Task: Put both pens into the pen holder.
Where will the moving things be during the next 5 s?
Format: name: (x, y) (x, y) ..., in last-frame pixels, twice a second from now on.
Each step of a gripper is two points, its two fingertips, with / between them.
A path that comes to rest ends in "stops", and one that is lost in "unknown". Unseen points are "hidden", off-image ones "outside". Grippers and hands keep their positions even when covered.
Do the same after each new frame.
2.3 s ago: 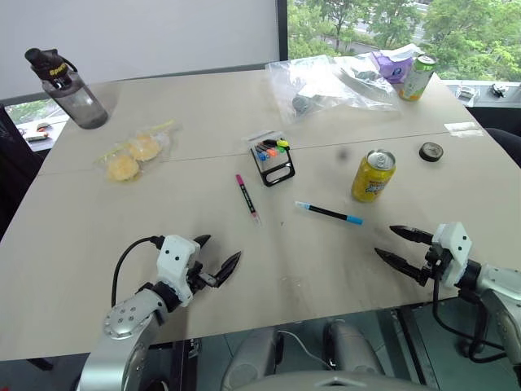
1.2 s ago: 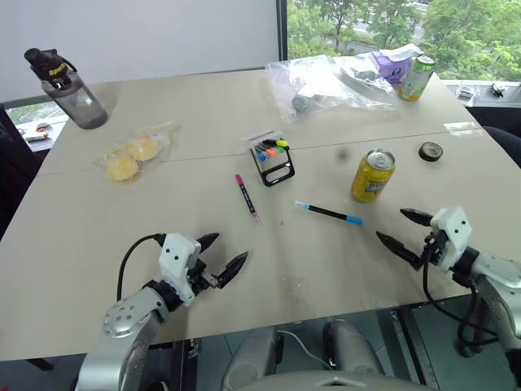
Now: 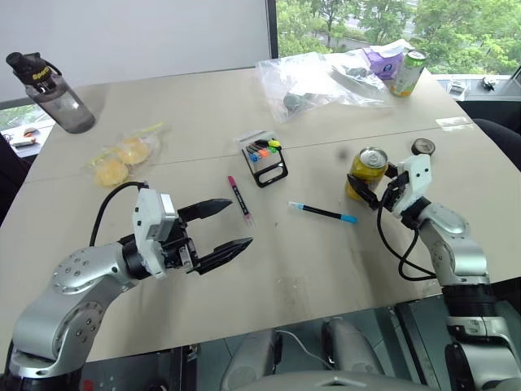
yellow soda can: (366, 173) (407, 157) (455, 148) (456, 149) (458, 149) (459, 150) (466, 152) (467, 153) stops
black pen with blue cap: (323, 213) (323, 213) (321, 212) (319, 212) (317, 212) (317, 212) (322, 212) (322, 213) (310, 189) (292, 184) (281, 187)
left gripper: (232, 201)/(253, 239) (237, 197)/(257, 235) (243, 196)/(263, 234) (243, 197)/(262, 234) (242, 197)/(261, 234) (240, 202)/(260, 239) (234, 226)/(252, 262) (234, 234)/(251, 271) (252, 185)/(272, 200) (275, 163)/(288, 167) (285, 162)/(291, 166)
right gripper: (347, 173)/(383, 160) (387, 153)/(423, 146) (439, 138)/(470, 135) (447, 122)/(484, 119) (455, 106)/(498, 104) (387, 159)/(417, 142) (326, 209)/(343, 182) (334, 221)/(337, 215) (323, 206)/(327, 199) (309, 206)/(313, 199) (314, 213)/(322, 196)

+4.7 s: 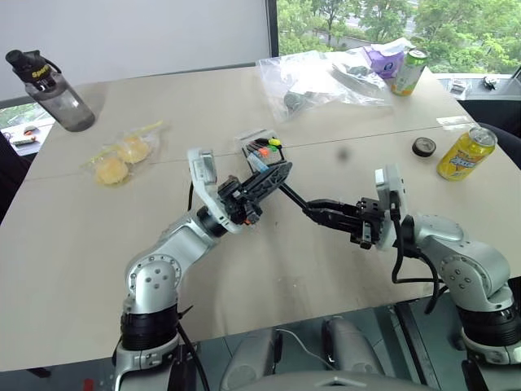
black pen with blue cap: (283, 187) (279, 187) (278, 189) (282, 175) (278, 171) (274, 167) (270, 162) (268, 158) (265, 154) (264, 153) hidden
left gripper: (286, 161)/(292, 164) (285, 162)/(291, 167) (305, 173)/(309, 181) (311, 156)/(314, 164) (306, 154)/(309, 161) (301, 152)/(305, 159) (298, 147)/(302, 154) (296, 143)/(299, 150) (289, 132)/(296, 147) (282, 113)/(298, 147) (273, 89)/(297, 127)
right gripper: (302, 210)/(306, 203) (322, 214)/(333, 192) (368, 194)/(387, 173) (375, 213)/(394, 187) (377, 207)/(396, 182) (378, 202)/(397, 176) stops

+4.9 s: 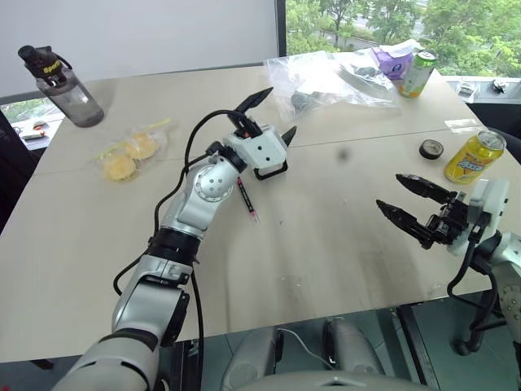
black pen with pink cap: (247, 200) (247, 200) (247, 200) hidden hidden (226, 204) (255, 182) (299, 162) (315, 168) (306, 163) (291, 130)
left gripper: (274, 87)/(296, 125) (269, 98)/(301, 131) (248, 125)/(285, 151) (233, 171)/(273, 184) (233, 200)/(259, 203) (231, 207)/(238, 208) (246, 191)/(252, 193) (284, 169)/(289, 174) (300, 172)/(305, 181) (273, 173)/(292, 193) (218, 165)/(253, 179)
right gripper: (376, 200)/(396, 175) (376, 202)/(396, 177) (373, 207)/(390, 181) (366, 222)/(379, 195) (361, 230)/(373, 203) (361, 228)/(373, 200) (356, 217)/(369, 191) (338, 175)/(353, 163) (326, 152)/(336, 148) (318, 139)/(324, 136) (304, 106)/(311, 104)

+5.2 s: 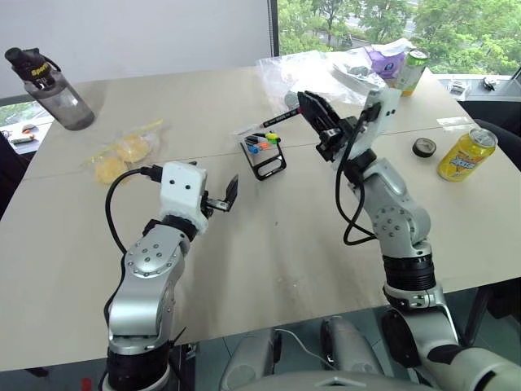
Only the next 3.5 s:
black pen with pink cap: (285, 116) (274, 126) (273, 131) (274, 133) (268, 136) (256, 141) stops
left gripper: (195, 162)/(238, 173) (206, 170)/(247, 181) (216, 173)/(255, 185) (223, 176)/(260, 190) (224, 176)/(261, 190) (225, 178)/(261, 192) (223, 191)/(258, 207) (221, 214)/(252, 234)
right gripper: (298, 93)/(305, 91) (283, 104)/(290, 102) (279, 111)/(286, 109) (273, 116)/(289, 111) (264, 120)/(294, 111) (262, 124)/(294, 112) (291, 160)/(316, 141) (344, 226)/(358, 198)

